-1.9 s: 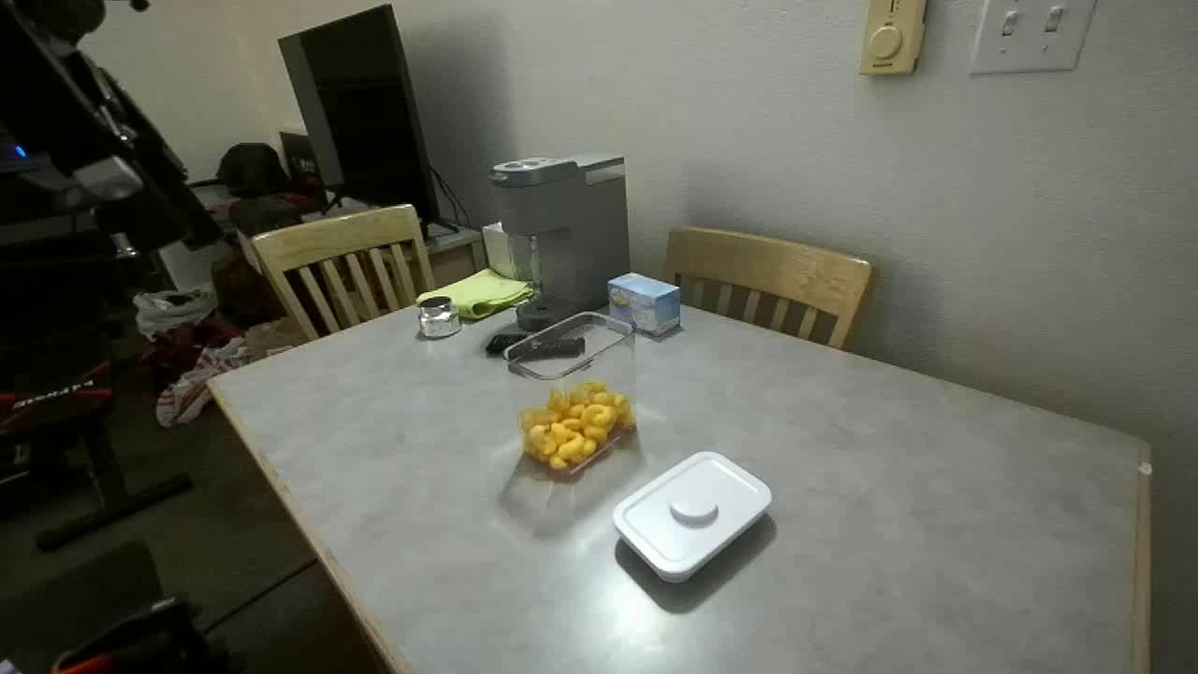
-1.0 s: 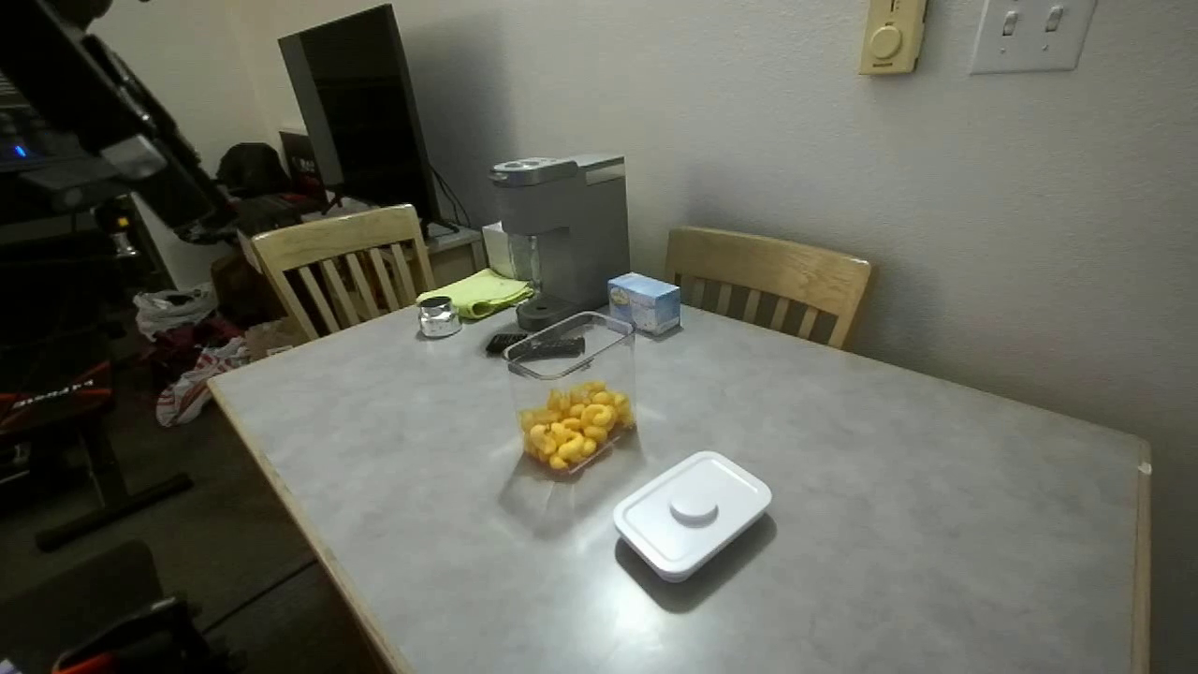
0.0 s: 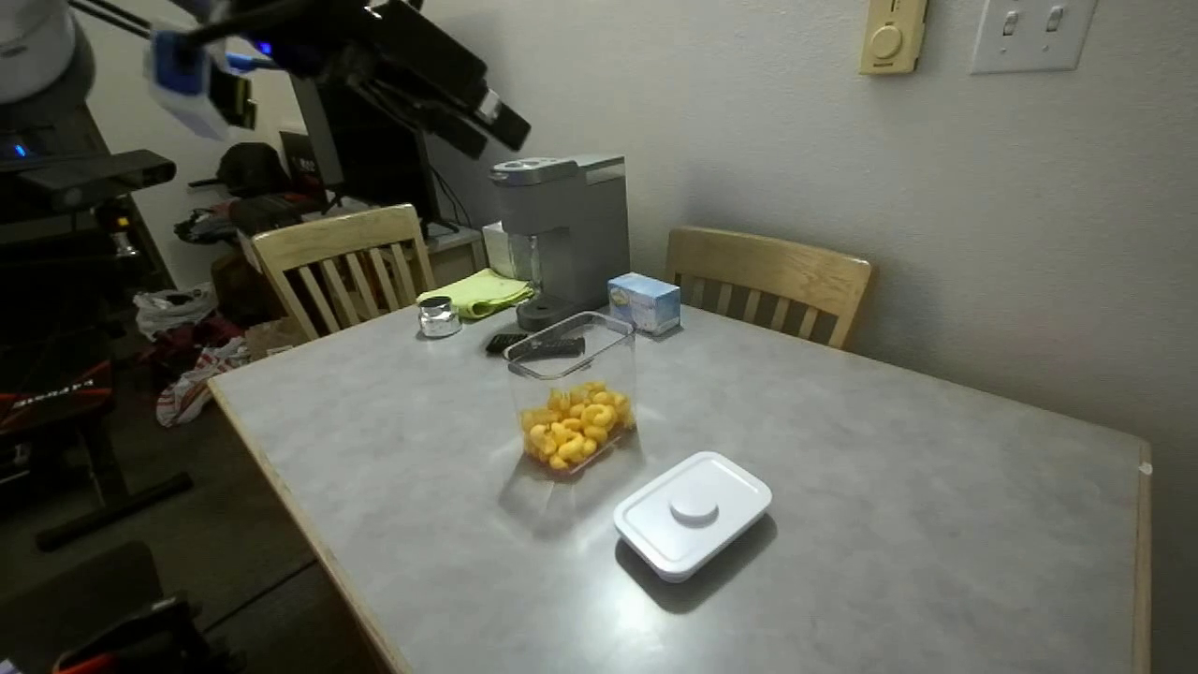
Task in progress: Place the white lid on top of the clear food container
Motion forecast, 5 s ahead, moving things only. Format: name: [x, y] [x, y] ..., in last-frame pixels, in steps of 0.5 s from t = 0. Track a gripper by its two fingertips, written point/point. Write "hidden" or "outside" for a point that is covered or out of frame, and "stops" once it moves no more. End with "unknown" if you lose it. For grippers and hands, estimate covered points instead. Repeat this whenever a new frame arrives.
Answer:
gripper: [521, 132]/[480, 146] [606, 160]/[552, 166] [582, 175]/[536, 169] [575, 184]/[535, 171] [580, 193]/[540, 179] [643, 221]/[600, 194] [715, 290]/[669, 244] [743, 301]/[694, 256] [741, 353]/[693, 307] [716, 388]/[679, 339] [743, 429]/[707, 377]

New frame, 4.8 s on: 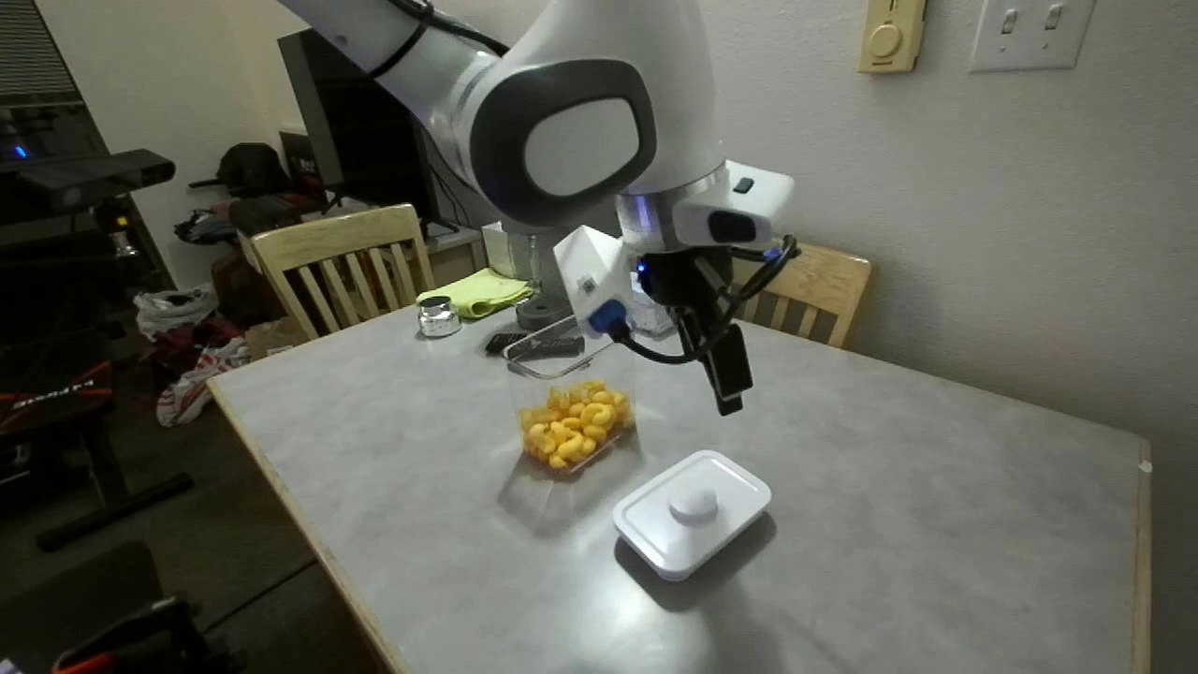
gripper: [731, 410]/[695, 360] [749, 465]/[714, 409] [734, 489]/[703, 430] [717, 488]/[688, 429] [721, 507]/[692, 446] [718, 535]/[691, 470] [702, 548]/[678, 483] [691, 537]/[667, 476] [692, 529]/[667, 469] [702, 537]/[677, 476] [707, 525]/[689, 485]

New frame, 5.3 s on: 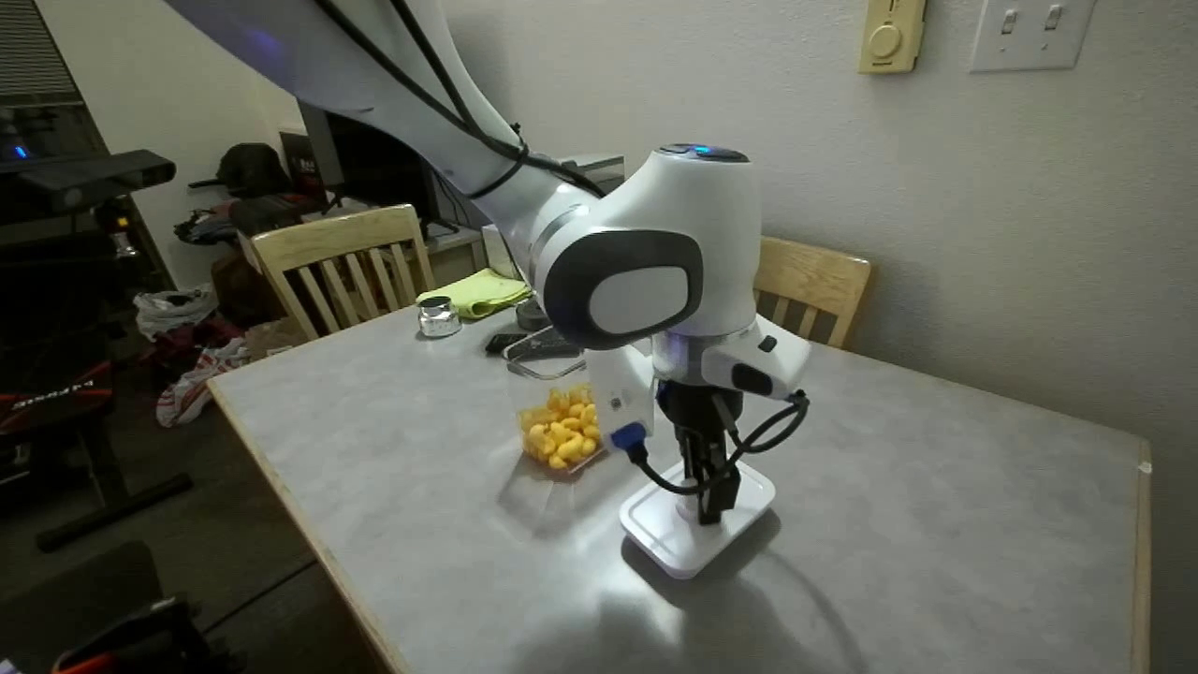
white lid: [696, 513] [697, 510] [710, 468] [725, 403] [733, 353] [709, 310] [669, 269] [637, 250] [622, 259] [598, 272] [572, 285]
gripper: [708, 521]/[693, 486] [709, 520]/[693, 485] [724, 478]/[707, 445] [740, 409]/[720, 381] [752, 356]/[729, 333] [726, 309]/[704, 289] [685, 261]/[666, 244] [649, 241]/[636, 225] [632, 250]/[620, 233] [611, 271]/[601, 251] [577, 284]/[570, 265]

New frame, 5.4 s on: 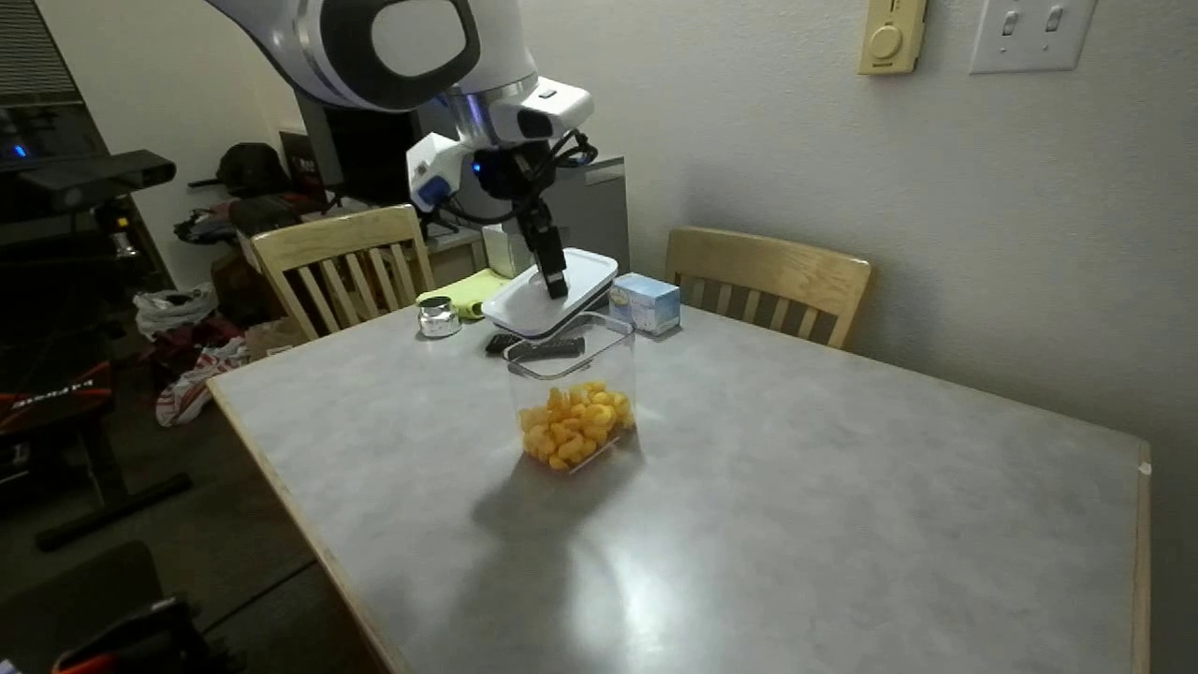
white lid: [550, 296] [549, 314] [563, 310] [578, 311] [573, 317] [562, 324] [556, 322] [557, 322] [568, 322] [571, 332] [568, 340]
gripper: [560, 292]/[549, 274] [563, 310]/[546, 292] [578, 304]/[560, 287] [590, 309]/[578, 291] [584, 314]/[576, 294] [570, 324]/[562, 303] [565, 320]/[552, 300] [570, 318]/[556, 299] [581, 320]/[567, 301] [583, 330]/[570, 310] [579, 338]/[567, 317]

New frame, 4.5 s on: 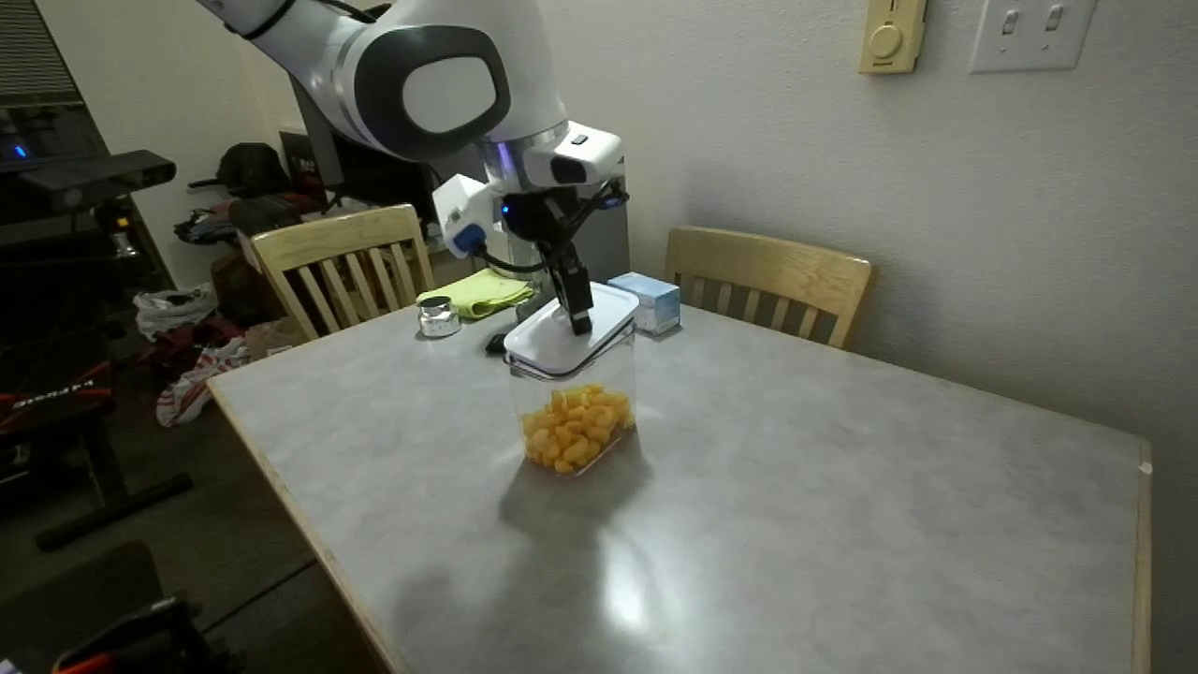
white lid: [571, 331] [568, 339] [562, 343] [555, 346] [552, 351] [551, 357] stops
clear food container with yellow snacks: [575, 397] [573, 398] [567, 400] [560, 402] [558, 408] stops
gripper: [583, 329]/[570, 309] [579, 337]/[567, 317] [575, 341]/[564, 320] [567, 345]/[555, 325] [567, 346]/[555, 325] [565, 357]/[547, 321] [577, 327]/[560, 294] [577, 308]/[572, 292] [562, 339]/[562, 339] stops

